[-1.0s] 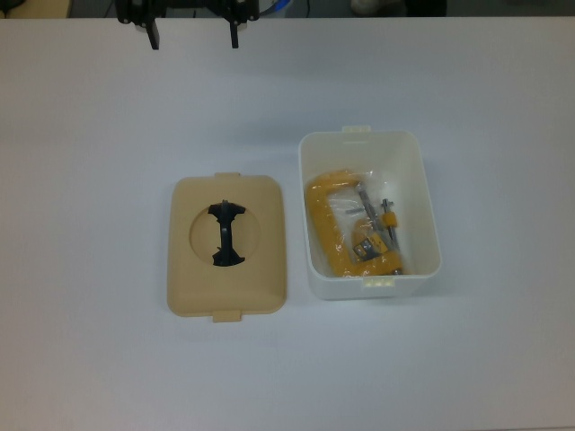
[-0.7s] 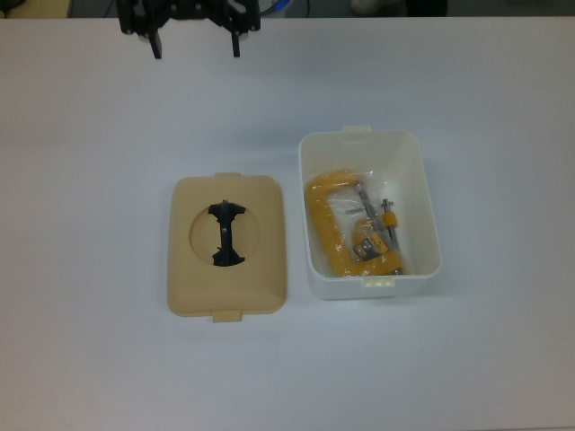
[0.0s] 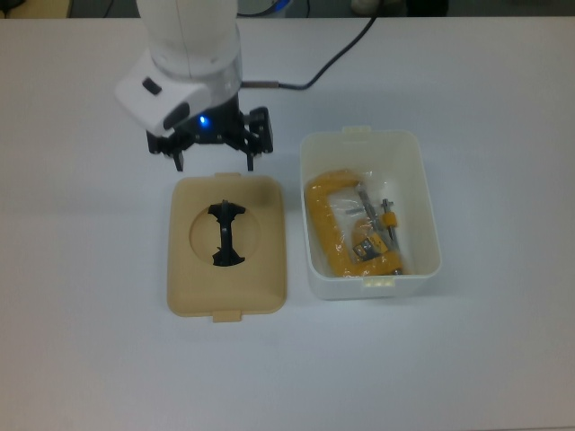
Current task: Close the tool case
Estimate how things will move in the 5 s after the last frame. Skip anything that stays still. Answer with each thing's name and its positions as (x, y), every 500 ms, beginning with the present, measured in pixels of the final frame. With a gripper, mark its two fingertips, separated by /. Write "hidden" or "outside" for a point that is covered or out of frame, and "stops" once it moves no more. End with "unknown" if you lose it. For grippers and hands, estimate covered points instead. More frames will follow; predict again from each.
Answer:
tan lid with black handle: (226, 246) (226, 246) (226, 246) (226, 246) (226, 246) (218, 230) (209, 200) (213, 182) (263, 180) (304, 183) (349, 193)
gripper: (184, 167)/(248, 167) (192, 194)/(251, 194) (197, 215)/(255, 218) (212, 227)/(261, 230) (227, 230)/(246, 231) (215, 218)/(221, 218) (196, 171)/(203, 171) (204, 157)/(211, 157) (260, 157)/(268, 157) (301, 156)/(309, 156) (349, 166)/(356, 166)

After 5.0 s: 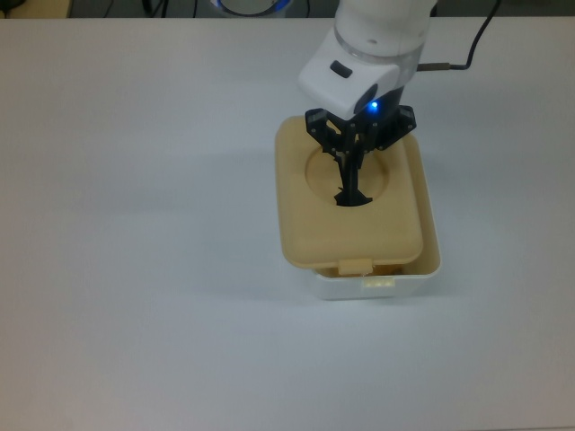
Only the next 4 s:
tan lid with black handle: (348, 192) (367, 201) stops
gripper: (347, 165)/(355, 164) (368, 178)/(376, 178) (362, 178)/(390, 177) (336, 148)/(398, 147) (247, 75)/(316, 79) (182, 78)/(251, 83) (153, 78)/(222, 85) (122, 63)/(192, 74) (116, 58)/(187, 69)

